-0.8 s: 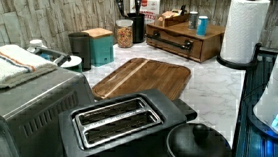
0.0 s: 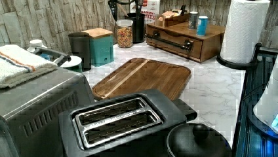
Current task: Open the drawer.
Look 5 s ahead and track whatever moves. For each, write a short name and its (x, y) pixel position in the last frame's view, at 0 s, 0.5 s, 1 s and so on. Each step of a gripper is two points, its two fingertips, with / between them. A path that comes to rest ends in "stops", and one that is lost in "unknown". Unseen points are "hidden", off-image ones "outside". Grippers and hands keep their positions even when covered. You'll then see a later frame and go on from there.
black robot gripper: (116, 22)/(137, 18) (124, 30)/(143, 25) (145, 32)/(159, 27) (161, 29)/(176, 25) (160, 31)/(174, 26) (158, 37)/(170, 31) (158, 42)/(171, 36) (159, 47)/(171, 40) (159, 52)/(171, 45) (157, 51)/(171, 45) (155, 51)/(170, 45)

